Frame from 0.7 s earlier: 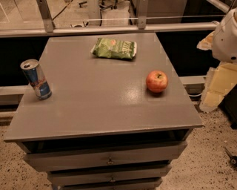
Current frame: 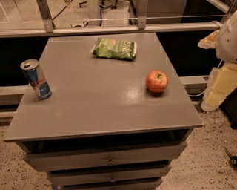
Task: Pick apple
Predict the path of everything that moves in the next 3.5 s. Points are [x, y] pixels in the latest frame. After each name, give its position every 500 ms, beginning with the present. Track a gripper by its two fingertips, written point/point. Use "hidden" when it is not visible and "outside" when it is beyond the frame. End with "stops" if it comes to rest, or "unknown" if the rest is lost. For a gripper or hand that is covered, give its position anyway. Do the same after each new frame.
red apple: [157, 82] [157, 82] [157, 82] [157, 82] [157, 82] [158, 78] [159, 74] [159, 70]
robot gripper: [206, 109]/[199, 44] [184, 104]/[183, 44] [169, 101]/[172, 47] [158, 98]/[165, 53] [146, 95]/[157, 58] [149, 88]/[156, 66] [151, 84]/[156, 63] [151, 80]/[156, 59]

